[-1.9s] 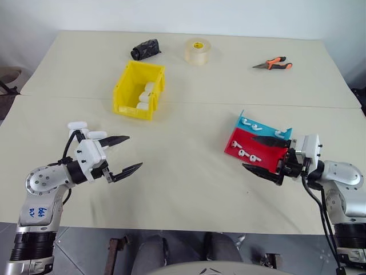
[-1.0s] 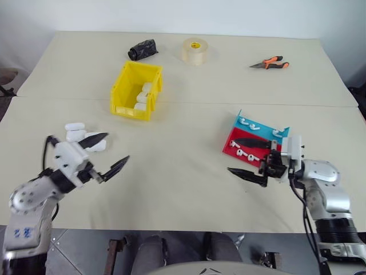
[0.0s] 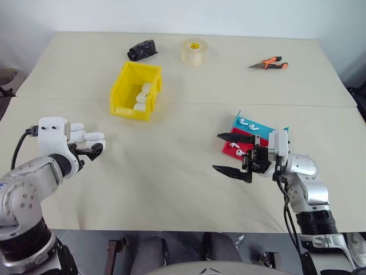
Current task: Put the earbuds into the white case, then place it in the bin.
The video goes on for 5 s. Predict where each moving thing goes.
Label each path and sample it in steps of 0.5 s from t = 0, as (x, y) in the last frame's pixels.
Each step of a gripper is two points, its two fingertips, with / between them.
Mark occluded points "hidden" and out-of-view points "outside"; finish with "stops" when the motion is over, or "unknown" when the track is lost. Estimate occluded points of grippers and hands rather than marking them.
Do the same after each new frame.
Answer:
white earbud case: (95, 143) (93, 144) (92, 145) (91, 146) (97, 147) (142, 139) (192, 150) (212, 156) (207, 165) (210, 162) (212, 161)
left gripper: (71, 143)/(102, 145) (77, 143)/(110, 145) (78, 146)/(108, 147) (80, 150)/(103, 151) (88, 151)/(109, 154) (137, 137)/(152, 152) (186, 143)/(200, 165) (206, 146)/(219, 174) (202, 153)/(212, 183) (206, 151)/(216, 181) (207, 151)/(219, 180)
right gripper: (217, 135)/(212, 166) (217, 139)/(211, 170) (216, 142)/(210, 173) (212, 143)/(206, 173) (214, 140)/(207, 170) (228, 137)/(220, 167) (267, 143)/(254, 171) (294, 157)/(279, 182) (281, 150)/(265, 173) (266, 148)/(255, 169) (259, 150)/(253, 165)

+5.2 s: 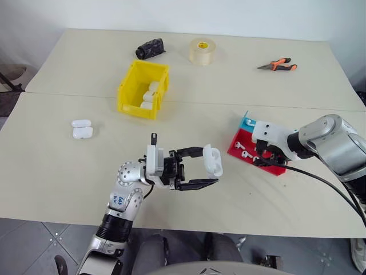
white earbud case: (213, 161) (212, 162) (212, 161) (207, 157) (200, 152) (206, 152) (208, 150) (206, 153) (202, 154) (194, 155) (197, 157)
white earbud: (258, 160) (259, 159) (259, 159) (247, 144) (233, 127) (218, 132) (213, 140) (210, 147) (206, 149) (197, 149) (199, 150)
left gripper: (208, 151)/(219, 180) (207, 151)/(218, 180) (207, 151)/(218, 180) (202, 149)/(213, 176) (196, 146)/(207, 171) (202, 145)/(212, 171) (204, 144)/(214, 170) (202, 147)/(212, 173) (197, 149)/(208, 174) (190, 150)/(201, 173) (192, 151)/(204, 174)
right gripper: (259, 152)/(253, 163) (259, 156)/(255, 162) (259, 157)/(255, 162) (247, 140)/(244, 146) (232, 119)/(229, 128) (217, 124)/(214, 133) (213, 132)/(209, 141) (219, 134)/(214, 151) (244, 125)/(234, 155) (265, 129)/(255, 153) (262, 129)/(255, 144)

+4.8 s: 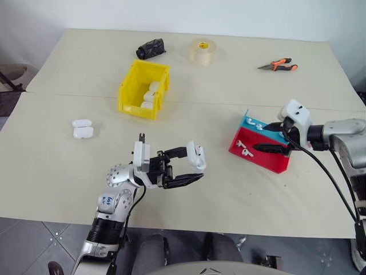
white earbud: (284, 135) hidden hidden hidden hidden hidden hidden (275, 145) stops
red and blue tray: (262, 143) (261, 143) (260, 141) (259, 141) (262, 150) (264, 161) stops
left gripper: (192, 151)/(204, 175) (192, 151)/(205, 174) (192, 151)/(205, 175) (192, 151)/(205, 176) (191, 152)/(205, 177) (190, 152)/(204, 176) (190, 152)/(204, 176) (191, 152)/(205, 176) (193, 152)/(207, 176) (196, 152)/(210, 177) (197, 152)/(210, 178)
right gripper: (262, 128)/(253, 147) (261, 132)/(258, 141) (261, 132)/(257, 140) (261, 133)/(256, 140) (261, 142)/(257, 150) (261, 153)/(259, 162) (256, 153)/(260, 168) (261, 145)/(263, 162) (267, 134)/(267, 154) (269, 131)/(269, 151) (270, 135)/(271, 150)

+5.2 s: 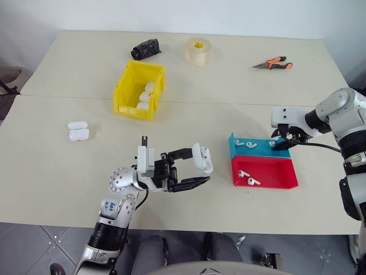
white earbud case: (202, 159) (202, 159) (202, 157) (202, 146) (208, 134) (210, 136) (205, 140) (190, 150) (194, 156) (191, 156) (162, 142)
white earbud: (204, 153) (204, 153) (203, 151) (204, 140) (211, 129) (213, 131) (208, 135) (192, 145) (196, 151) (192, 151) (161, 137)
white earbud: (274, 144) (274, 142) (264, 136) (238, 134) (224, 129) (217, 135) (210, 145) (194, 154) (197, 160) (194, 160) (165, 144)
left gripper: (197, 152)/(210, 178) (197, 152)/(210, 178) (196, 151)/(210, 175) (197, 140)/(209, 164) (204, 130)/(216, 152) (205, 132)/(216, 154) (200, 137)/(210, 158) (186, 143)/(192, 164) (190, 148)/(194, 168) (187, 148)/(192, 169) (156, 136)/(168, 153)
right gripper: (271, 137)/(272, 149) (272, 139)/(272, 145) (263, 132)/(261, 139) (235, 131)/(234, 138) (220, 126)/(219, 133) (216, 131)/(214, 139) (219, 139)/(216, 152) (222, 143)/(219, 158) (199, 151)/(199, 154) (205, 152)/(205, 155) (227, 141)/(223, 151)

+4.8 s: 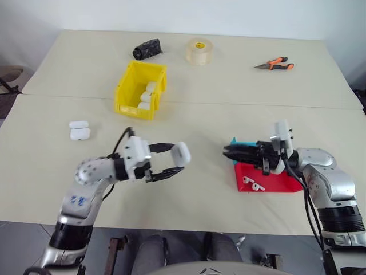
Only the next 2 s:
white earbud case: (181, 155) (135, 122) (121, 94) (132, 98) (129, 103)
white earbud: (181, 150) (132, 119) (117, 92) (130, 97) (127, 102)
white earbud: (184, 158) (138, 124) (125, 94) (135, 98) (132, 103)
left gripper: (176, 147)/(184, 167) (127, 121)/(144, 132) (112, 95)/(131, 102) (125, 90)/(144, 101) (124, 129)/(138, 151)
right gripper: (224, 148)/(223, 153) (231, 131)/(222, 148) (235, 121)/(221, 146) (234, 118)/(218, 143) (235, 125)/(225, 153)

